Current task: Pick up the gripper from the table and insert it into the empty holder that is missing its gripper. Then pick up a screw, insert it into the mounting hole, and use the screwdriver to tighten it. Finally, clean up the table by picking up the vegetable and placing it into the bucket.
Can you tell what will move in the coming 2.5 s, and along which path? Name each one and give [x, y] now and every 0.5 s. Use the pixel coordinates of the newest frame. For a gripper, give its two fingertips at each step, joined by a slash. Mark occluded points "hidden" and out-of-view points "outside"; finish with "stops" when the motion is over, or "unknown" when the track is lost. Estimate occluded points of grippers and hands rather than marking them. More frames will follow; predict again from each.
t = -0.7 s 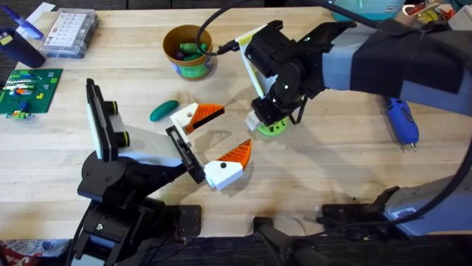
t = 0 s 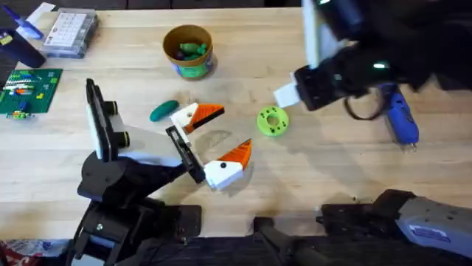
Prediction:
right gripper: [287, 98]/[319, 61] [296, 115]/[330, 82] [269, 134]/[293, 104] [263, 137]/[282, 107] [265, 134]/[280, 109] [266, 132]/[279, 111]

